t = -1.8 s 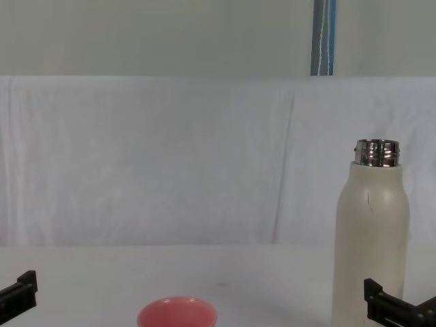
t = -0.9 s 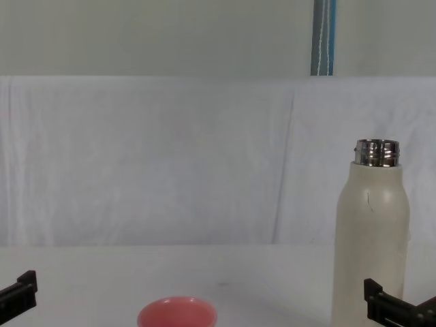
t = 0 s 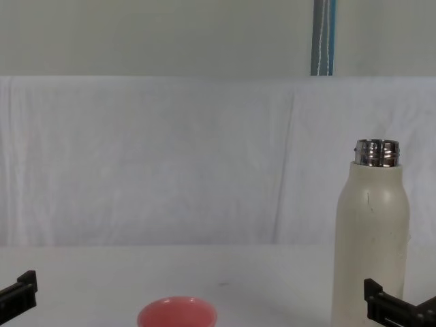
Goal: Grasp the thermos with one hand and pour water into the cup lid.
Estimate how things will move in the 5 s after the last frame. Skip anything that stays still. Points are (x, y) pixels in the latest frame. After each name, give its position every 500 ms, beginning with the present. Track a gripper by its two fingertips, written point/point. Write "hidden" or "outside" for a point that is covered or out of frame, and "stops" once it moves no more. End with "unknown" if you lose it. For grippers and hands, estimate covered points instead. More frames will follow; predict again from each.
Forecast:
robot's right gripper: (366, 279)/outside (366, 279)/outside (366, 279)/outside (366, 279)/outside (366, 279)/outside (363, 275)/(432, 264) (363, 264)/(428, 257) (356, 265)/(417, 257) (351, 262)/(409, 254) (346, 261)/(403, 255) (338, 259)/(394, 253)

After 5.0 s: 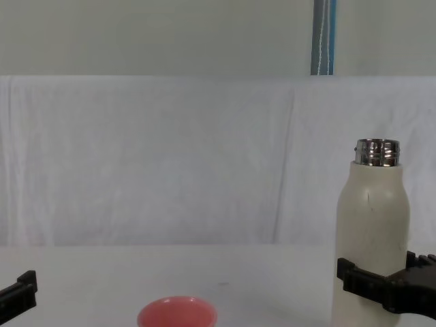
cream thermos with steel neck: (371, 247) (370, 246) (370, 246) (371, 246) (371, 246) (371, 244) (372, 237) (384, 212) (382, 194) (342, 208) (300, 236)
robot's right gripper: (338, 259)/(394, 253) (330, 258)/(385, 251) (327, 258)/(382, 252) (327, 257)/(381, 251) (329, 258)/(380, 252) (329, 258)/(380, 252) (330, 250)/(381, 243) (341, 221)/(393, 207) (345, 209)/(395, 177) (306, 234)/(350, 185) (282, 270)/(316, 207)

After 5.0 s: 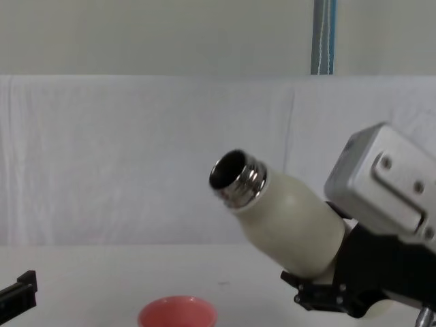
cream thermos with steel neck: (300, 236) (290, 254) (291, 246) (291, 243) (290, 241) (285, 248) (280, 252) (281, 253) (284, 252) stops
robot's right gripper: (282, 270)/(316, 207) (280, 290)/(303, 222) (287, 283)/(305, 216) (286, 271)/(300, 204) (286, 271)/(298, 205) (281, 275)/(291, 208) (274, 279)/(282, 212) (279, 277)/(286, 211) stops

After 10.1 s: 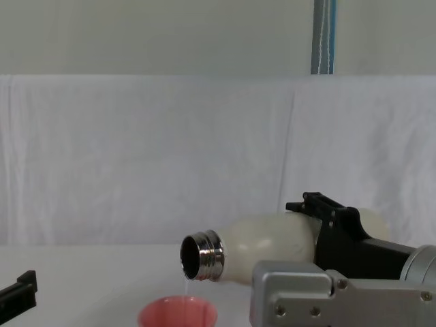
cream thermos with steel neck: (285, 248) (286, 249) (286, 252) (287, 251) (309, 240) (337, 227) (364, 213) (386, 220) (395, 224) (387, 223) (374, 223)
robot's right gripper: (282, 272)/(288, 206) (283, 273)/(289, 207) (283, 274)/(289, 208) (282, 280)/(291, 214) (282, 262)/(310, 202) (295, 235)/(339, 193) (324, 220)/(375, 199) (346, 226)/(399, 215) (353, 228)/(406, 222) (349, 225)/(401, 221) (334, 225)/(384, 220)

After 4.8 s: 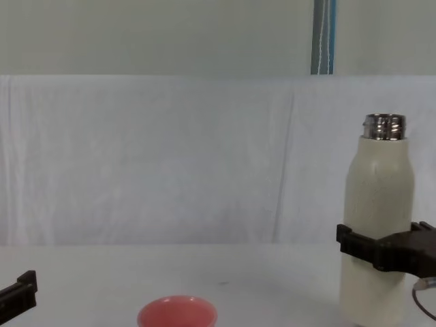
cream thermos with steel neck: (378, 222) (368, 225) (359, 228) (358, 231) (356, 235) (357, 236) stops
robot's right gripper: (338, 225)/(389, 220) (328, 226)/(377, 220) (321, 229)/(370, 223) (320, 233)/(369, 227) (319, 237)/(368, 231) (320, 239)/(369, 233) (319, 238)/(370, 232) (319, 237)/(370, 230) (319, 225)/(371, 219) (326, 220)/(378, 214) (329, 226)/(381, 219)

